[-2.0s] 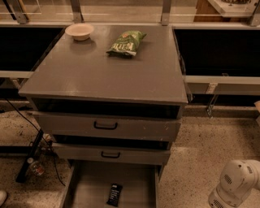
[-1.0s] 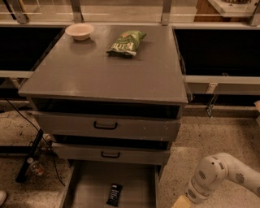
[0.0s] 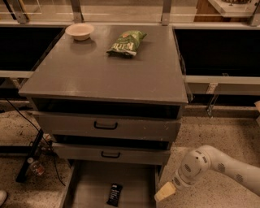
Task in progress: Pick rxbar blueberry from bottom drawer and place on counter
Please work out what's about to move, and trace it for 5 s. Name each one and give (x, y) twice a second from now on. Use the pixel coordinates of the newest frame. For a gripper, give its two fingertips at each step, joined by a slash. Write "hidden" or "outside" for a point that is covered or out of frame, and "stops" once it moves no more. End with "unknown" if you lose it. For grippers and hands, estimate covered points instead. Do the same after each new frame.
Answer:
robot gripper: (156, 199)/(160, 197) (152, 196)/(156, 194) (145, 191)/(149, 190) (147, 199)/(152, 197) (149, 206)/(154, 204) (140, 199)/(145, 197) (137, 196)/(141, 194) (135, 195)/(140, 194) (134, 195)/(139, 194) (131, 200)/(136, 198) (128, 204)/(133, 202)

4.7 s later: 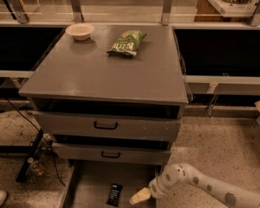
robot gripper: (130, 202)/(135, 200) (127, 205)/(132, 203) (124, 206)/(129, 206) (117, 200)/(122, 199) (115, 195)/(120, 194) (113, 193)/(118, 192) (106, 188)/(111, 188) (106, 188)/(111, 187) (103, 192)/(108, 191) (101, 193)/(105, 193) (99, 195)/(103, 195)

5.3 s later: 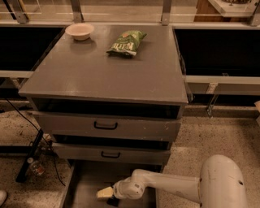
dark blue rxbar blueberry: (115, 195) (115, 195) (115, 195) (115, 195) (115, 195) (115, 195) (115, 195) (115, 195) (115, 195) (96, 200) (95, 201)
robot gripper: (97, 195)/(102, 196) (94, 199)/(99, 199) (93, 197)/(98, 197) (92, 195)/(97, 195) (92, 193)/(97, 193) (91, 192)/(97, 192) (92, 192)/(97, 192) (94, 192)/(99, 192) (97, 193)/(102, 193) (102, 194)/(104, 194) (104, 194)/(105, 194)

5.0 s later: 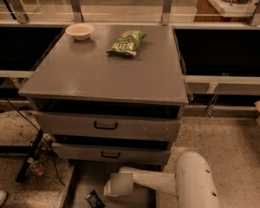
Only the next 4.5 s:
robot gripper: (104, 194)/(105, 194) (104, 194)/(105, 194) (104, 194)/(105, 194) (101, 194)/(103, 193) (92, 192)/(97, 193) (94, 191)/(99, 192) (100, 190)/(106, 191) (107, 188)/(112, 190) (128, 186)/(142, 195) (157, 185)/(182, 204)

